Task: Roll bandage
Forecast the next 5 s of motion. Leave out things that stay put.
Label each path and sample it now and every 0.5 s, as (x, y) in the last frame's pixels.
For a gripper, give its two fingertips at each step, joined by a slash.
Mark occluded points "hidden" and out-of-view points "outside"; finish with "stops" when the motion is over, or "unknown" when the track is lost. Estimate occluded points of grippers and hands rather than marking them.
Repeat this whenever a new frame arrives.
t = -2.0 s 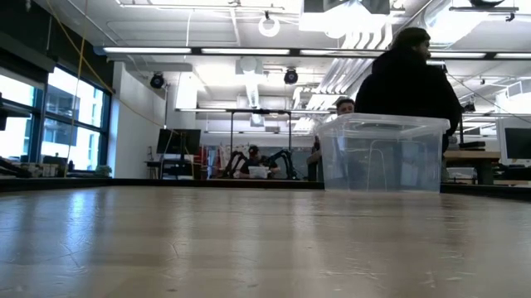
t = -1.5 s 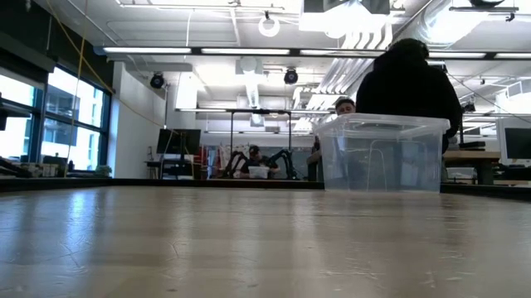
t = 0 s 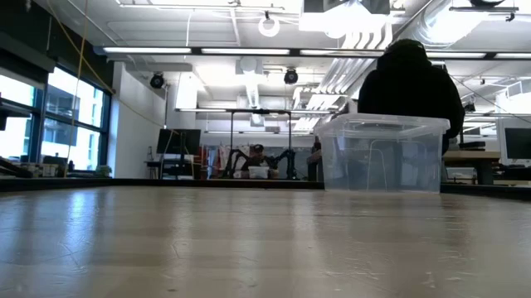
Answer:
green bandage in clear bag: hidden hidden hidden hidden (243, 2) hidden hidden (234, 3) hidden (232, 6) (234, 6)

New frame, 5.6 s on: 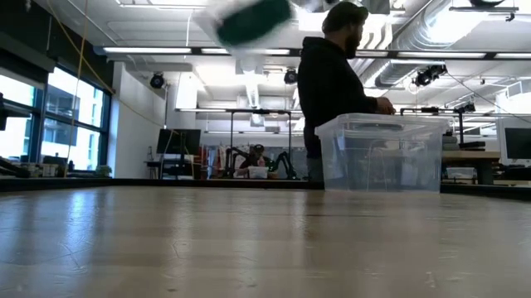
clear plastic bin: (382, 152) (382, 152) (382, 152) (382, 152) (382, 152) (381, 151) (370, 148) (366, 147) (372, 146) (378, 145) (386, 144)
green bandage in clear bag: (247, 22) (265, 84) (284, 145) (293, 182) (290, 183) (290, 183) (290, 183) (290, 183) (290, 183) (290, 183) (285, 183)
left gripper: outside outside outside outside outside (266, 7)/(268, 2) (273, 31)/(277, 23) (289, 82)/(294, 75) (299, 116)/(306, 105) (300, 124)/(306, 112) (281, 102)/(286, 94)
right gripper: outside outside outside (323, 115)/(332, 116) (379, 105)/(383, 105) (381, 129)/(387, 129) (364, 123)/(371, 123) (355, 121)/(361, 121) (357, 121)/(363, 121) (364, 120)/(370, 120) (371, 98)/(387, 96)

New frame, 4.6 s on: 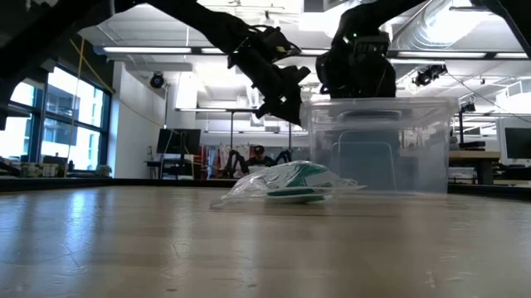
clear plastic bin: (379, 145) (388, 144) (392, 143) (391, 143) (387, 142) (384, 139) (378, 137) (370, 138) (382, 137) (396, 130) (428, 118)
green bandage in clear bag: (290, 183) (284, 183) (282, 183) (282, 183) (275, 183) (264, 183) (255, 182) (251, 183) (251, 183) (245, 182) (242, 182)
left gripper: (300, 126)/(304, 114) (276, 96)/(282, 89) (257, 72)/(264, 67) (249, 66)/(255, 60) (248, 67)/(254, 61) (248, 66)/(255, 60) (246, 67)/(252, 61) (243, 54)/(248, 46) (250, 31)/(256, 18) (297, 87)/(309, 74) (319, 123)/(336, 110)
right gripper: (365, 119)/(372, 119) (372, 93)/(391, 90) (380, 82)/(403, 77) (382, 93)/(402, 89) (380, 106)/(392, 104) (376, 110)/(384, 109) (368, 106)/(376, 105) (358, 102)/(366, 101) (368, 105)/(376, 104) (376, 104)/(384, 104) (396, 95)/(405, 94)

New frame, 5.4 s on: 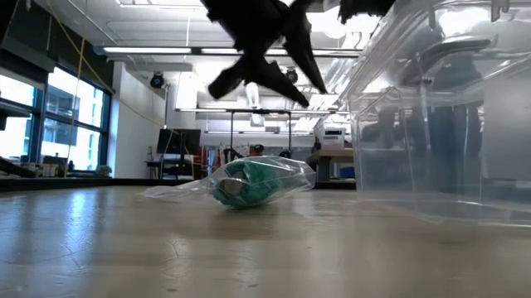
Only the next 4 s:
clear plastic bin: (450, 112) (450, 112) (444, 110) (431, 109) (429, 110) (431, 111) (423, 115) (422, 118) (418, 116)
left gripper: (308, 106)/(324, 93) (321, 97)/(336, 84) (324, 109)/(339, 96) (307, 130)/(323, 118) (291, 129)/(307, 118) (289, 111)/(303, 100) (292, 107)/(306, 96) (294, 110)/(308, 99) (291, 118)/(305, 108)
right gripper: (425, 90)/(434, 88) (425, 90)/(434, 87) (422, 91)/(431, 89) (411, 92)/(420, 89) (401, 93)/(410, 91) (397, 95)/(407, 92) (387, 98)/(397, 96) (390, 102)/(400, 100) (390, 101)/(400, 100)

